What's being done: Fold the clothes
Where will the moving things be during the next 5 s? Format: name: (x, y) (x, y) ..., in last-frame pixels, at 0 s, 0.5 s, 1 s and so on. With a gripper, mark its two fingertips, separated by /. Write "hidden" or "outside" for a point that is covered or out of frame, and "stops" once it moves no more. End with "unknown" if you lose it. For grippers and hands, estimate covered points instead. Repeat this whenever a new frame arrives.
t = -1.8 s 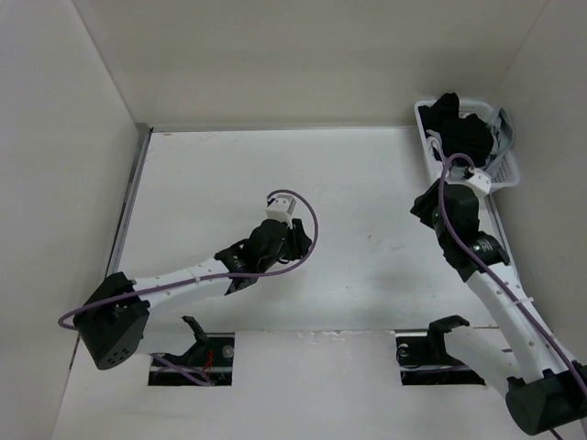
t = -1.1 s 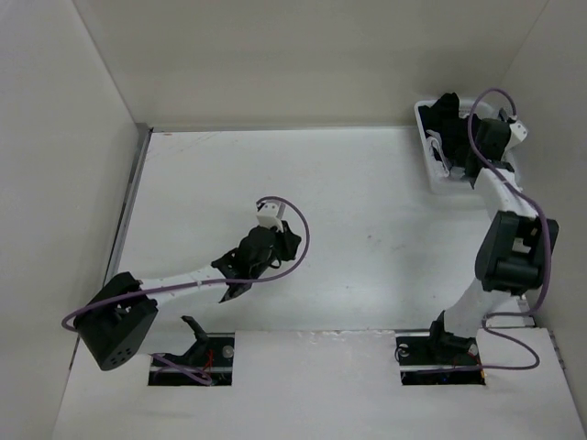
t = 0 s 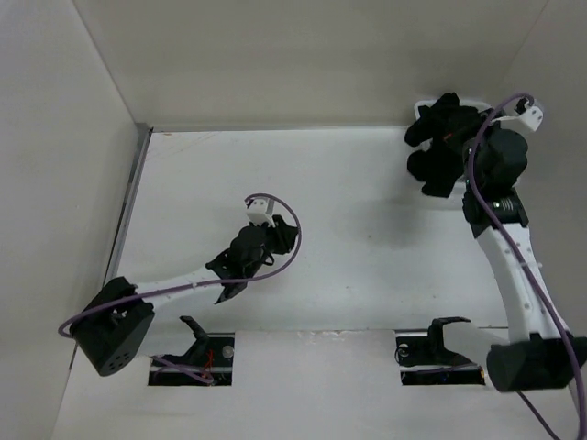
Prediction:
black tank top: (442, 149) (396, 185) (349, 220) (321, 241) (321, 241) (321, 241) (320, 241) (314, 241) (310, 241) stops
robot's left gripper: (289, 226)/(297, 227) (241, 207)/(249, 204) (244, 226)/(251, 224) (266, 250)/(274, 251) (263, 244)/(270, 242) (263, 247)/(271, 246) (265, 244)/(267, 243) (236, 231)/(237, 230) (236, 233)/(237, 232) (235, 239)/(236, 238) (233, 247)/(235, 246)
robot's right gripper: (453, 112)/(453, 112) (333, 161)/(333, 161) (304, 179)/(314, 182) (335, 225)/(338, 226) (335, 231)/(341, 232) (333, 233)/(341, 235) (326, 218)/(337, 221) (315, 182)/(326, 188) (310, 183)/(315, 186) (317, 192)/(326, 198) (312, 191)/(319, 196)

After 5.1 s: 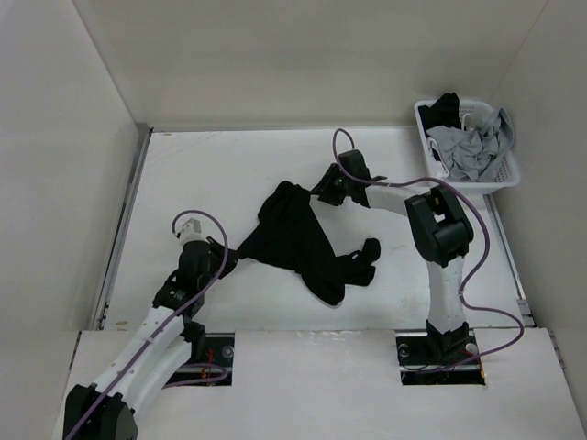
black tank top: (306, 245) (305, 247) (300, 241) (292, 116) (297, 235) (314, 230) (330, 224) (340, 218) (316, 220) (309, 218) (308, 217)
robot's left gripper: (236, 253)/(238, 252) (242, 267)/(244, 265) (238, 245)/(239, 244) (212, 178)/(213, 177) (228, 250)/(229, 249) (234, 243)/(236, 241) (231, 214)/(232, 213) (194, 195)/(196, 195) (220, 227)/(222, 226) (225, 239)/(226, 238) (230, 243)/(232, 242)
robot's right gripper: (311, 193)/(318, 198) (293, 208)/(301, 212) (289, 191)/(289, 191) (321, 144)/(322, 144) (334, 244)/(344, 249) (330, 229)/(340, 232) (343, 192)/(343, 192) (421, 112)/(421, 112) (335, 109)/(339, 111) (337, 227)/(338, 227) (356, 282)/(366, 286)

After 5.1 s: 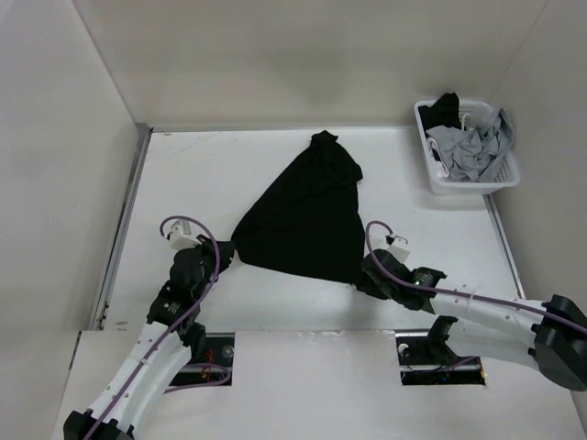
black tank top: (308, 217) (308, 217) (308, 217) (310, 213) (319, 206) (296, 227) (288, 142) (281, 176) (274, 213) (268, 216) (264, 185)
robot's left gripper: (231, 243)/(233, 242) (232, 244)/(234, 243) (232, 243)/(234, 242) (229, 234)/(231, 232) (134, 148)/(135, 148) (152, 121)/(154, 120) (180, 80)/(182, 78) (161, 107)/(163, 105) (183, 223)/(185, 222) (181, 225)/(183, 223) (182, 140)/(185, 134)
robot's right gripper: (357, 282)/(366, 285) (356, 277)/(363, 280) (356, 278)/(360, 280) (367, 256)/(367, 256) (494, 121)/(494, 121) (439, 98)/(439, 98) (384, 50)/(384, 50) (405, 90)/(405, 90) (360, 269)/(360, 269) (345, 230)/(345, 230) (326, 116)/(333, 119)

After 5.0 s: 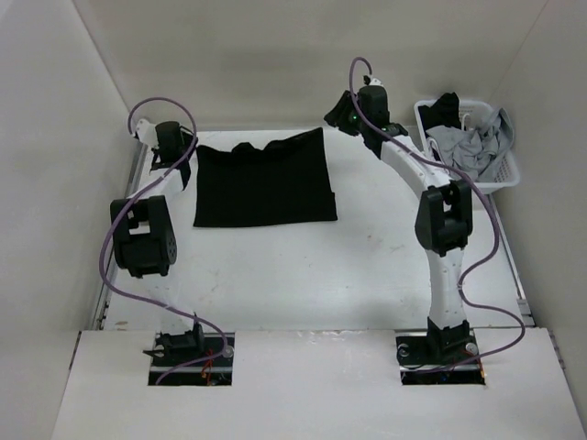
black tank top: (264, 183) (264, 183) (264, 183) (264, 183) (264, 183) (266, 190) (277, 229) (283, 256) (293, 219) (291, 233) (290, 240)
robot's left gripper: (184, 145)/(190, 136) (189, 220)/(194, 210) (196, 234)/(199, 224) (195, 225)/(196, 222) (195, 225)/(196, 222) (196, 223)/(196, 221) (164, 187)/(165, 186) (194, 191)/(195, 189) (220, 169)/(222, 167) (213, 206)/(214, 204) (205, 235)/(205, 233)
robot's right gripper: (325, 118)/(335, 123) (331, 192)/(331, 192) (333, 205)/(337, 206) (336, 210)/(345, 215) (334, 216)/(338, 219) (336, 216)/(336, 216) (376, 198)/(376, 198) (372, 187)/(372, 187) (372, 168)/(372, 168) (371, 216)/(371, 216) (371, 252)/(371, 252)

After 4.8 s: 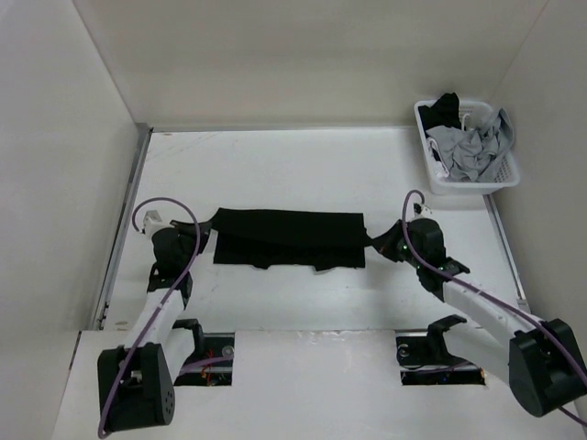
black tank top: (290, 238) (290, 244) (290, 244) (290, 244) (303, 244) (297, 245) (285, 246) (269, 247) stops
robot's left gripper: (207, 224)/(208, 222) (204, 249)/(206, 246) (228, 236)/(231, 233) (297, 257)/(300, 255) (304, 269)/(307, 268) (285, 240)/(288, 239) (244, 239)/(247, 237) (219, 228)/(222, 226) (248, 239)/(250, 237) (239, 262)/(241, 260) (222, 241)/(228, 237)
robot's right gripper: (371, 240)/(371, 240) (372, 263)/(372, 264) (367, 247)/(377, 253) (356, 245)/(358, 247) (371, 237)/(371, 237) (364, 213)/(364, 213) (267, 223)/(267, 223) (254, 254)/(265, 253) (290, 240)/(290, 240) (287, 230)/(287, 230) (303, 201)/(304, 202)

